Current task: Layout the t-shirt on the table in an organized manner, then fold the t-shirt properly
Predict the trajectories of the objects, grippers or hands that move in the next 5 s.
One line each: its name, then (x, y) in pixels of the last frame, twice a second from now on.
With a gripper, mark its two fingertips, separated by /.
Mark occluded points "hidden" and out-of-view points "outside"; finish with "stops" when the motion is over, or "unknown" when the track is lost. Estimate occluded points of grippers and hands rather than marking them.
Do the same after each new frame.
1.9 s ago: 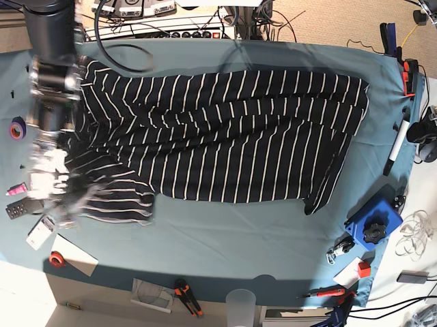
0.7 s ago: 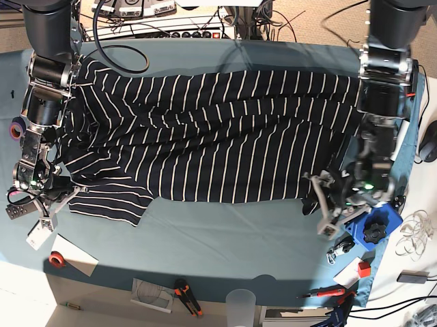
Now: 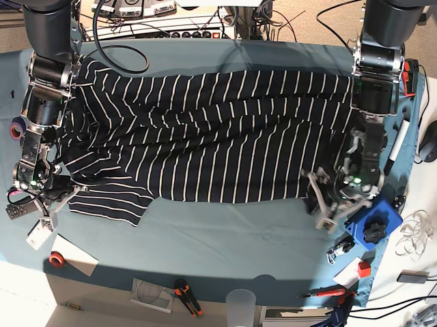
black striped t-shirt: (202, 139) (206, 147) (208, 153) (209, 154) (209, 154) (209, 154) (208, 156) (208, 155) (207, 152) (206, 149) (206, 149)
robot's left gripper: (329, 205)/(315, 200) (337, 207)/(336, 207) (352, 233)/(351, 233) (354, 221)/(353, 221) (357, 220)/(356, 220) stops
robot's right gripper: (71, 190)/(70, 190) (70, 199)/(70, 199) (63, 214)/(62, 214) (59, 206)/(59, 206) (88, 197)/(79, 196) (122, 197)/(112, 197) (98, 213)/(97, 213) (98, 201)/(97, 201) (91, 162)/(91, 162) (97, 144)/(90, 147) (50, 200)/(40, 201)

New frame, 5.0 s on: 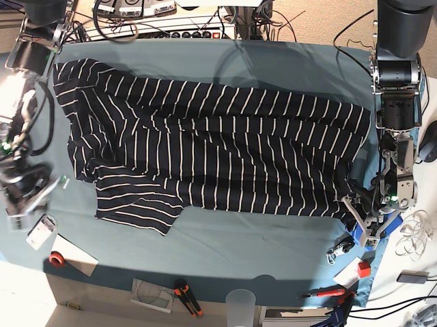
black striped t-shirt: (206, 149) (206, 149) (205, 150) (205, 152) (205, 150) (204, 141) (202, 131) (201, 125) (199, 122) stops
robot's left gripper: (358, 218)/(357, 218) (353, 219)/(352, 219) (353, 219)/(352, 219) (352, 220)/(351, 219) (355, 221)/(354, 221) (353, 208)/(352, 208) (360, 181)/(359, 181) (360, 159)/(359, 159) (358, 150)/(357, 150) (367, 144)/(354, 142) (346, 142)/(333, 141)
robot's right gripper: (50, 200)/(40, 201) (104, 206)/(97, 204) (119, 197)/(114, 196) (91, 233)/(91, 233) (82, 226)/(82, 226) (77, 205)/(76, 205) (64, 169)/(63, 169) (57, 138)/(57, 138) (52, 112)/(52, 112) (55, 111)/(48, 112) (55, 111)/(48, 112)

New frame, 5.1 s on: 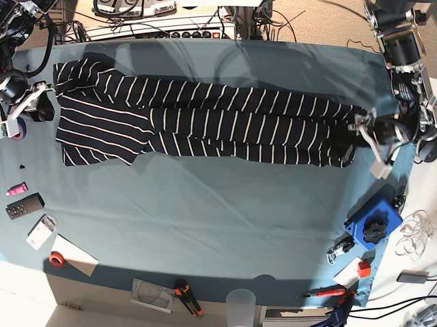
black striped t-shirt: (197, 121) (220, 117) (208, 117) (197, 117) (192, 117) stops
robot's left gripper: (344, 139)/(335, 139) (379, 133)/(376, 133) (344, 154)/(341, 151) (284, 145)/(280, 142) (228, 139)/(225, 136) (218, 154)/(202, 139) (268, 186)/(246, 174) (267, 158)/(248, 147) (213, 109)/(197, 95) (212, 134)/(193, 117) (217, 129)/(197, 113)
robot's right gripper: (55, 111)/(48, 112) (57, 118)/(50, 120) (53, 129)/(46, 130) (51, 134)/(44, 135) (50, 133)/(43, 134) (50, 133)/(43, 134) (49, 132)/(42, 133) (49, 132)/(42, 133) (49, 132)/(42, 133) (49, 136)/(42, 137) (50, 126)/(32, 129)

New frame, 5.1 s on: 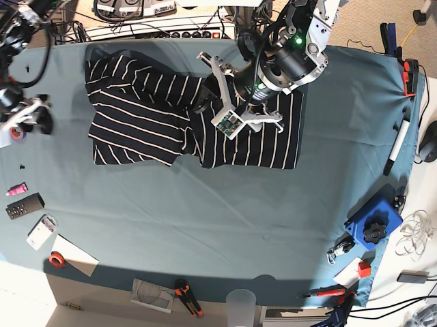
black striped t-shirt: (190, 117) (191, 117) (192, 117) (178, 119) (134, 131) (125, 139) (149, 141) (153, 138) (150, 141) (150, 140) (158, 137)
robot's left gripper: (217, 129)/(198, 113) (217, 130)/(198, 113) (217, 129)/(198, 113) (216, 128)/(198, 113) (254, 144)/(254, 144) (269, 147)/(268, 147) (330, 153)/(330, 153) (322, 147)/(322, 147) (322, 144)/(322, 144) (322, 144)/(322, 144) (316, 148)/(316, 148)
robot's right gripper: (54, 124)/(37, 123) (118, 118)/(112, 116) (131, 120)/(123, 119) (141, 118)/(138, 118) (58, 149)/(54, 150) (86, 168)/(82, 170) (151, 147)/(147, 150) (157, 126)/(149, 133) (159, 142)/(150, 149) (170, 174)/(159, 182) (120, 168)/(119, 169)

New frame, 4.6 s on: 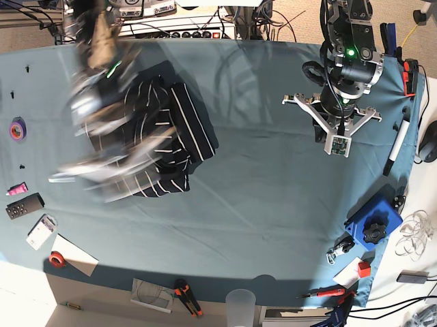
black striped t-shirt: (150, 140) (160, 136) (165, 133) (161, 134) (161, 132) (157, 134) stops
robot's left gripper: (322, 144)/(322, 144) (316, 149)/(316, 149) (316, 149)/(316, 149) (315, 150)/(314, 150) (314, 150)/(314, 150) (314, 150)/(314, 150) (325, 150)/(324, 150) (349, 112)/(349, 112) (373, 47)/(373, 47) outside outside
robot's right gripper: (138, 190)/(127, 195) (129, 156)/(128, 156) (178, 138)/(178, 138) (170, 177)/(170, 177) (184, 168)/(184, 168) (166, 125)/(166, 125) (152, 137)/(151, 137) (108, 111)/(108, 112) (105, 45)/(105, 45) outside outside

